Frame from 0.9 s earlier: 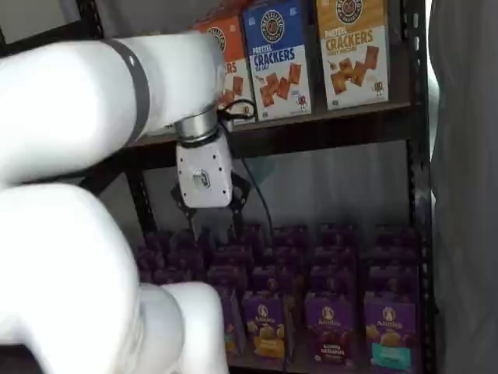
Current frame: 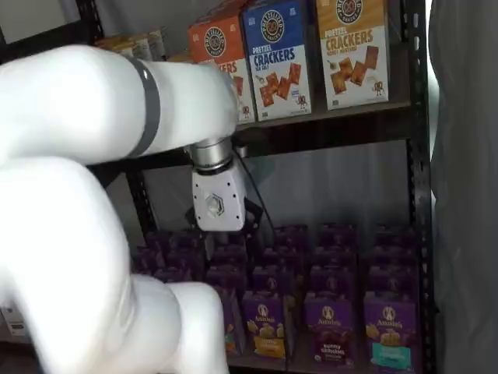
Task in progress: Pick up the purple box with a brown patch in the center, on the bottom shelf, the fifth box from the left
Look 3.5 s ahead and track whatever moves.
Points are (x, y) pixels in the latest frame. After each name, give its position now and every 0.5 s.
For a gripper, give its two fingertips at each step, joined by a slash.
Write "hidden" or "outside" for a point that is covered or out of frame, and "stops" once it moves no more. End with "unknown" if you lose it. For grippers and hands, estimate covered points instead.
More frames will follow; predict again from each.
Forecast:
gripper: (212, 253)/(250, 254) (229, 277)/(265, 278) (239, 294)/(275, 295) (249, 308)/(283, 309) (255, 318)/(288, 319) (261, 319)/(293, 320) (269, 317)/(300, 318) (278, 318)/(309, 318)

